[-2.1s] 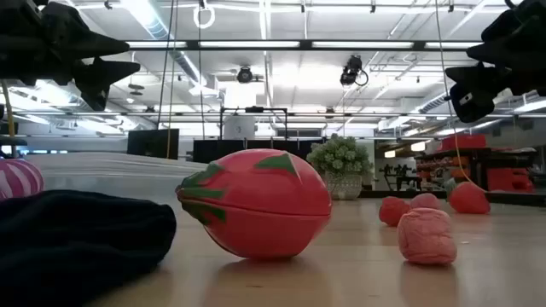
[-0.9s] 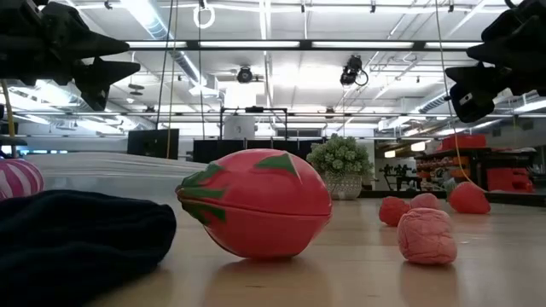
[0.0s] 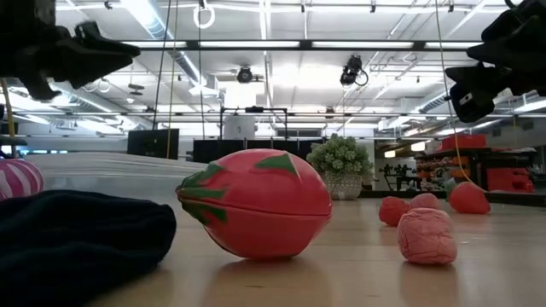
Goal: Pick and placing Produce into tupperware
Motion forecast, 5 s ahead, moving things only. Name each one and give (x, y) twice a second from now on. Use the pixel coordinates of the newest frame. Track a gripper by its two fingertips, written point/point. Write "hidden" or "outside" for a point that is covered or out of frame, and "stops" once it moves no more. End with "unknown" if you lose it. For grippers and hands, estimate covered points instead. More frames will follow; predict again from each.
robot's left gripper: (138, 51)/(130, 57) (136, 28)/(127, 19) outside (141, 29)/(146, 27) (160, 72)/(166, 69) (152, 43)/(156, 34) (157, 43)/(158, 33) (165, 25)/(165, 16) (169, 33)/(169, 25) stops
robot's right gripper: (467, 54)/(446, 73) (467, 54)/(446, 73) (449, 53)/(434, 71) (443, 16)/(430, 31) (413, 71)/(413, 83) (381, 55)/(384, 67) outside/(331, 16) (426, 66)/(432, 79) outside outside outside

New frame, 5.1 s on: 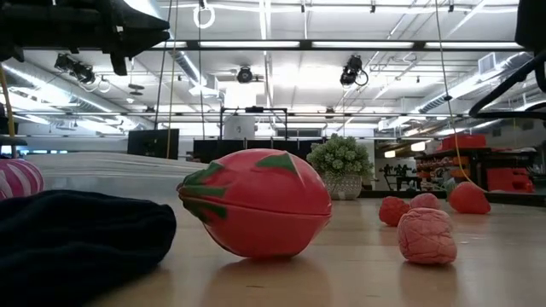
small red toy berry: hidden hidden hidden hidden hidden (177, 138) (176, 173) (175, 197) stops
robot's right gripper: outside outside outside outside (314, 17)/(314, 18) (215, 101)/(215, 101) (162, 156)/(164, 156) (161, 93)/(163, 95) (241, 163)/(248, 161) (303, 183)/(311, 179) (320, 187)/(328, 181)

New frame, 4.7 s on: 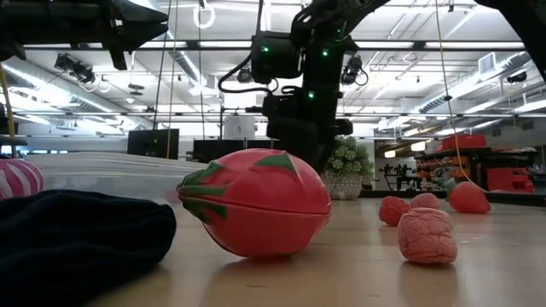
red toy cherry: hidden hidden hidden hidden hidden hidden hidden hidden hidden (166, 122) (169, 165)
robot's left gripper: (167, 25)/(167, 17) (167, 25)/(167, 17) (167, 25)/(167, 17) (167, 25)/(167, 17) (167, 25)/(167, 17) (168, 26)/(167, 17) (168, 27)/(168, 18) (168, 28)/(168, 19) (168, 27)/(168, 19) (168, 27)/(168, 19) (168, 13)/(165, 2)
robot's right gripper: (308, 186)/(316, 182) (322, 187)/(330, 181) (327, 187)/(337, 180) (325, 183)/(336, 176) (336, 194)/(346, 186) (331, 202)/(341, 194) (333, 201)/(340, 196) (318, 197)/(319, 197) (210, 142)/(211, 142) (178, 119)/(179, 119) (180, 122)/(191, 125)

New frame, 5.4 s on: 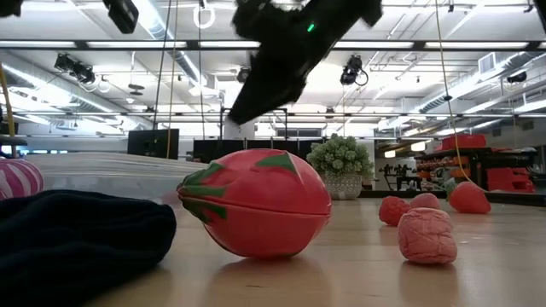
purple striped toy onion: (15, 183) (15, 183) (15, 183) (15, 183) (15, 183) (15, 183) (15, 183) (19, 183) (25, 183) (26, 183) (9, 175)
robot's left gripper: outside outside (108, 39)/(107, 15) (45, 74)/(48, 58) outside outside outside outside (7, 197)/(24, 211) (3, 215)/(24, 231) outside/(5, 224)
robot's right gripper: (231, 117)/(235, 121) (306, 79)/(307, 86) (304, 81)/(306, 86) (304, 82)/(305, 86) (304, 83)/(305, 87) (301, 81)/(302, 85) stops

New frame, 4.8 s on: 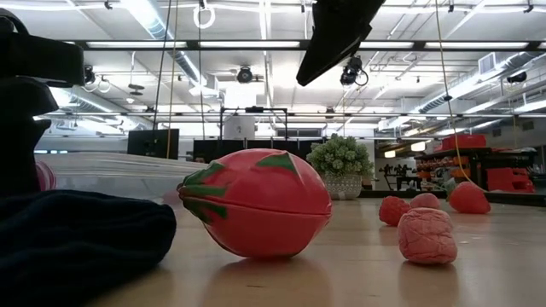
purple striped toy onion: (26, 183) (20, 133) (81, 149) (128, 180) (148, 184) (163, 188) stops
robot's left gripper: (1, 218)/(21, 232) outside/(17, 174) (84, 113)/(103, 124) (129, 148)/(144, 166) (188, 110)/(202, 117) (247, 150)/(265, 153) (235, 197)/(254, 199) (240, 204)/(252, 205) (248, 153)/(252, 151) (146, 138)/(148, 132) (134, 156)/(139, 143)
robot's right gripper: (300, 80)/(301, 84) (299, 80)/(301, 84) (298, 79)/(299, 83) (300, 80)/(301, 84) (370, 136)/(363, 139) (402, 167)/(398, 164) (405, 160)/(400, 156) (397, 159)/(394, 155) (395, 158)/(392, 154) (398, 155)/(395, 152) (364, 86)/(341, 99)

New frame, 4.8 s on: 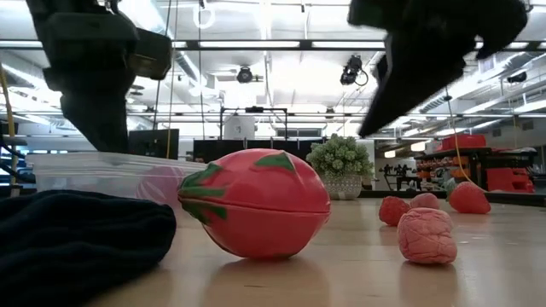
pink toy dragon fruit: (258, 204) (258, 204) (262, 204) (274, 206) (278, 203) (279, 180) (217, 56) (152, 73) (131, 165) (125, 183) (125, 183)
robot's left gripper: (121, 164)/(125, 157) (136, 155)/(140, 141) (137, 154)/(140, 141) (139, 153)/(142, 140) (136, 153)/(137, 141) (137, 144)/(141, 128) (161, 8)/outside outside outside outside outside
robot's right gripper: (365, 131)/(360, 134) (353, 1)/(318, 30) (334, 18)/(267, 60) (284, 246)/(203, 215) (307, 273)/(245, 243) (282, 258)/(247, 242) (168, 19)/(173, 34) (94, 66)/(110, 77) (81, 146)/(98, 147) (211, 73)/(212, 85) (236, 165)/(238, 165)

